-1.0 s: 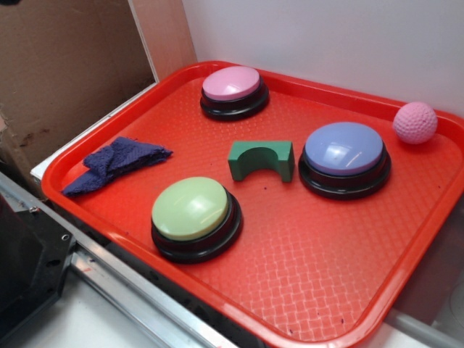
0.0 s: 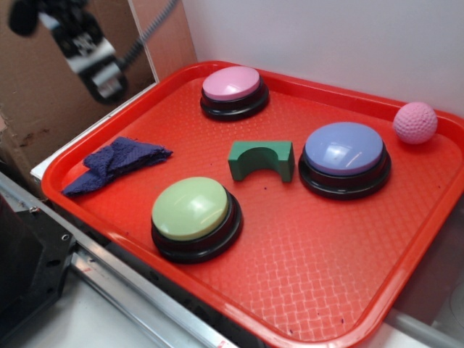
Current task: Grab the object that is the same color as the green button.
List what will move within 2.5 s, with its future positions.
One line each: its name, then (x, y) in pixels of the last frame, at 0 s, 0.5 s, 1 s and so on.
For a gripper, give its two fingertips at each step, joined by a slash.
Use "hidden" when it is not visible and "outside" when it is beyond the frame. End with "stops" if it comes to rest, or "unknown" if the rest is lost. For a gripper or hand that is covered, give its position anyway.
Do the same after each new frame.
green arch block: (261, 159) (261, 159) (261, 159) (262, 160) (265, 161) (244, 143)
robot's right gripper: (99, 56)/(122, 88) (208, 107)/(222, 146) (245, 133)/(258, 171) (262, 142)/(276, 178) (271, 154)/(281, 177) (241, 150)/(253, 164)

